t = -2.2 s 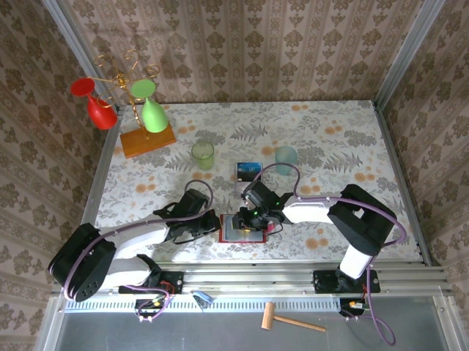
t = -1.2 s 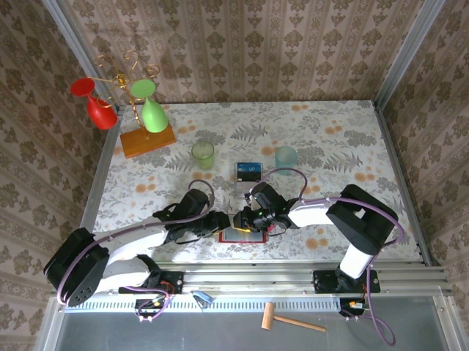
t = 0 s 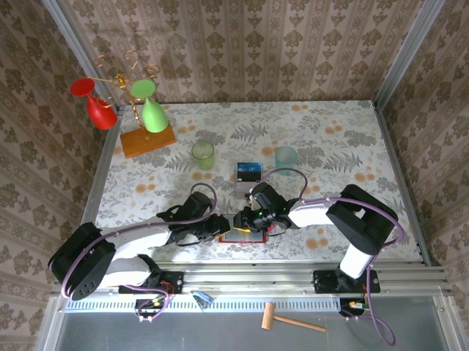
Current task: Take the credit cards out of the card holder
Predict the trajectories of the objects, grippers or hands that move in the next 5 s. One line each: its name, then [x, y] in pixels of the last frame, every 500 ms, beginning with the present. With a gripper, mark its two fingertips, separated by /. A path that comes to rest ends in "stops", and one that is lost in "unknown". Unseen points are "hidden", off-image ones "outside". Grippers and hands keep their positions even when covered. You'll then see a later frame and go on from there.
robot's left gripper: [225, 231]/[230, 228] [224, 232]/[229, 230] [225, 232]/[228, 230] [228, 229]/[231, 228] [228, 223]/[232, 220] [234, 216]/[240, 213] [247, 219]/[254, 216] [249, 221]/[258, 217] [246, 218]/[256, 214] [243, 215]/[254, 210] [253, 220]/[263, 216]
robot's right gripper: [234, 225]/[239, 227] [234, 225]/[239, 227] [234, 225]/[239, 227] [234, 225]/[239, 226] [244, 219]/[249, 221] [262, 216]/[269, 219] [273, 225]/[282, 229] [271, 226]/[279, 229] [270, 226]/[279, 229] [271, 228]/[277, 231] [274, 227]/[274, 227]

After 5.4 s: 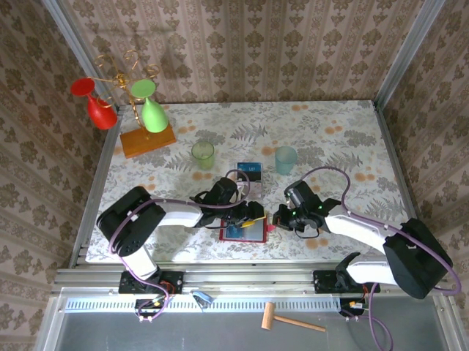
robot's left gripper: [255, 220]/[265, 215] [243, 207]/[252, 202] [230, 218]/[239, 214] [226, 224]/[232, 222] [223, 230]/[228, 228] [225, 229]/[228, 227] stops
robot's right gripper: [274, 222]/[274, 222] [269, 215]/[269, 215] [271, 217]/[274, 218] [258, 209]/[262, 210] [237, 222]/[241, 223] [235, 225]/[238, 226] [234, 225]/[238, 226] [235, 221]/[239, 222] [237, 223]/[243, 224] stops

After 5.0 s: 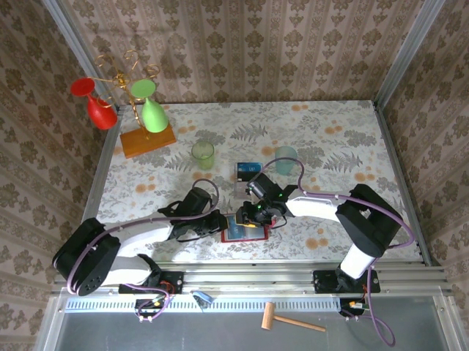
blue credit card: [235, 227] [235, 227] [235, 227] [235, 227] [238, 227] [239, 227] [240, 227] [240, 227] [243, 226] [247, 224] [251, 222]
robot's right gripper: [238, 222]/[244, 223] [238, 224]/[244, 226] [239, 223]/[244, 224] [238, 224]/[242, 225] [239, 223]/[245, 225] [241, 221]/[247, 223] [245, 220]/[250, 222] [244, 222]/[249, 224] [246, 223]/[247, 223] [249, 220]/[249, 220] [257, 218]/[257, 218]

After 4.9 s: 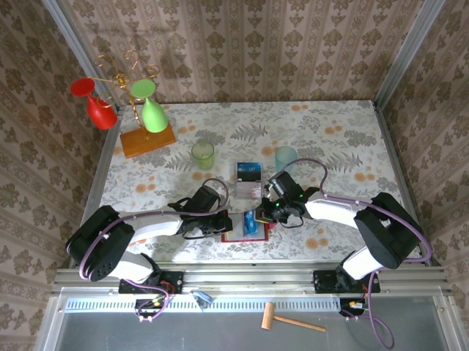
blue credit card: [251, 222] [251, 223] [251, 223] [252, 218] [254, 208] [257, 198] [255, 179] [254, 168] [251, 165] stops
robot's left gripper: [231, 228]/[232, 228] [231, 228]/[232, 228] [231, 228]/[232, 228] [229, 228]/[231, 228] [221, 212]/[224, 211] [209, 201]/[212, 200] [208, 200]/[212, 199] [207, 200]/[210, 198] stops
robot's right gripper: [256, 218]/[256, 218] [255, 218]/[256, 218] [254, 222]/[255, 222] [254, 221]/[255, 221] [257, 210]/[257, 210] [262, 198]/[262, 198] [258, 177]/[258, 177] [258, 164]/[258, 164] [253, 159]/[253, 159] [253, 163]/[253, 163] [252, 163]/[252, 160]

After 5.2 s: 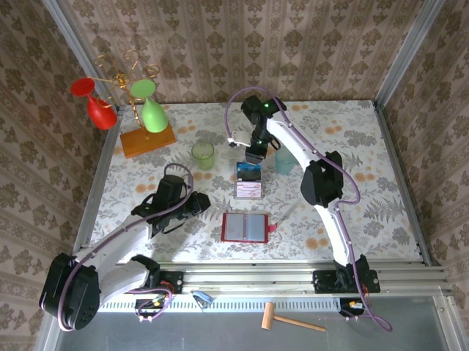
robot's left gripper: [206, 203]/[209, 201] [219, 207]/[222, 205] [228, 215]/[231, 214] [227, 223]/[231, 222] [224, 222]/[226, 222] [224, 228]/[225, 228] stops
robot's right gripper: [252, 162]/[253, 158] [252, 167]/[255, 164] [252, 181]/[255, 179] [251, 196]/[254, 196] [238, 212]/[240, 213] [235, 217]/[239, 217] [231, 224]/[236, 225] [234, 226]/[240, 227] [236, 227]/[242, 228] stops

